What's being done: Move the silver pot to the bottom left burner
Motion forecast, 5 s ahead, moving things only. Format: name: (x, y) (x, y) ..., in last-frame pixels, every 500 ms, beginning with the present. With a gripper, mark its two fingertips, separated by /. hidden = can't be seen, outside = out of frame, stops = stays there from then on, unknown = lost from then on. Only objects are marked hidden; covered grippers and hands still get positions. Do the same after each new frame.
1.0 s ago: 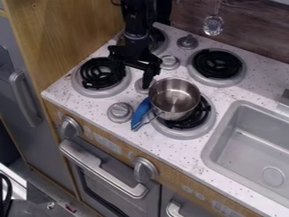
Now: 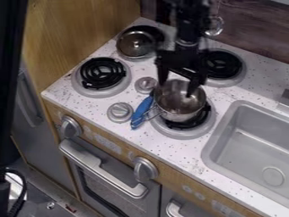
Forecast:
silver pot: (179, 101) (188, 107) (197, 113) (196, 112) (196, 112) (196, 112) (194, 113) (181, 112) (163, 103) (129, 85) (108, 71)
black robot gripper: (162, 86)/(188, 96) (169, 100)/(197, 110) (177, 114)/(205, 125) (184, 104)/(214, 116) (192, 106)/(221, 120) (198, 125)/(225, 142) (200, 133)/(218, 142) (200, 129)/(208, 135) (181, 112)/(188, 117) (149, 91)/(156, 94) (128, 76)/(134, 77)

